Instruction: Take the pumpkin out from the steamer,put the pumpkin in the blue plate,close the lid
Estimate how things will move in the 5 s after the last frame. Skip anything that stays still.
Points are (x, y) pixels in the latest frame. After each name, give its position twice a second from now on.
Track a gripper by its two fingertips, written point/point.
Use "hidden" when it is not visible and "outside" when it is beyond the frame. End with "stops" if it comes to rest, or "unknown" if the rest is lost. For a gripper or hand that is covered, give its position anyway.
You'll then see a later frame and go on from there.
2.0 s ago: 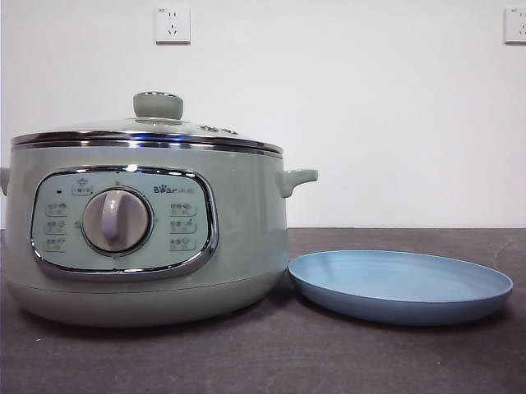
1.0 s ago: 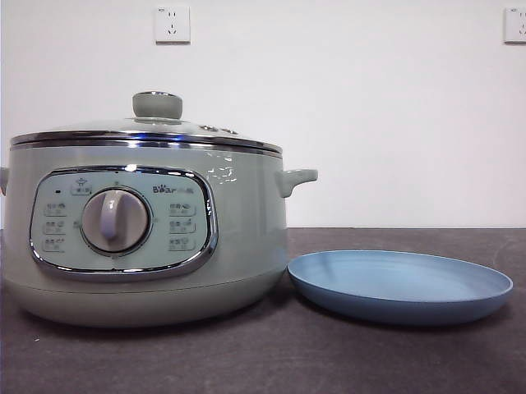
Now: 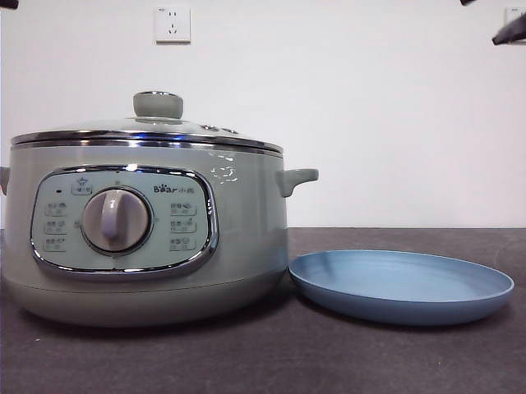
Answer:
glass steamer lid with knob: (148, 130) (148, 130) (148, 130) (148, 130) (148, 130) (148, 129) (159, 81) (135, 23) (107, 0) hidden hidden
left gripper: (16, 5)/(45, 0) (48, 29)/(94, 1) (117, 61)/(169, 31) (142, 106)/(187, 87) (144, 111)/(180, 105) (146, 110)/(182, 105) (153, 53)/(190, 51) (148, 8)/(186, 4) outside outside outside
right gripper: (463, 3)/(494, 42) (460, 0)/(504, 54) (460, 0)/(508, 62) (460, 0)/(508, 62) (460, 0)/(508, 62) (460, 0)/(508, 61) (446, 0)/(492, 53) (376, 0)/(423, 48) (271, 26)/(328, 69) (158, 89)/(231, 117) (120, 175)/(198, 188)

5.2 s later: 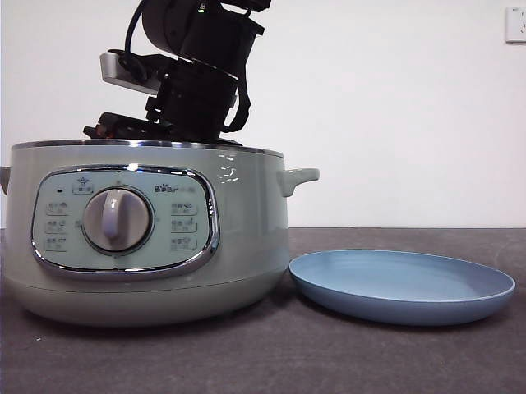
glass steamer lid with knob: hidden hidden hidden hidden hidden hidden (110, 20) (130, 80) (139, 110) (144, 121) (148, 128)
orange pumpkin: hidden (207, 149) (377, 62) (428, 185) (405, 258) (407, 263) stops
left gripper: outside outside outside outside outside outside outside (125, 49)/(163, 44) (138, 81)/(176, 77) (143, 100)/(181, 95) (147, 109)/(185, 104)
right gripper: (123, 212)/(201, 220) (171, 163)/(235, 158) (334, 71)/(402, 61) (381, 197)/(450, 184) (361, 267)/(428, 258) (361, 236)/(435, 232) (371, 95)/(448, 111) (392, 10)/(470, 39) stops

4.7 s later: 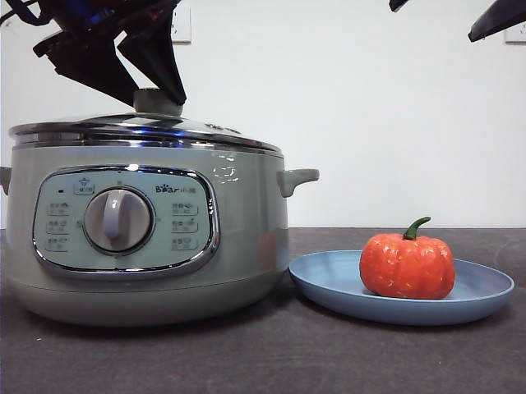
left gripper: (145, 108)/(182, 103) (148, 110)/(186, 105) (137, 117)/(183, 110) (121, 101)/(176, 89) (90, 27)/(139, 9) (59, 34)/(69, 30) (33, 80)/(38, 74) (27, 86)/(33, 80) outside outside outside
right gripper: (394, 11)/(470, 39) (394, 11)/(470, 39) (394, 11)/(470, 39) (394, 12)/(471, 40) (406, 18)/(468, 41) (455, 43)/(468, 48) (502, 83)/(504, 88) stops

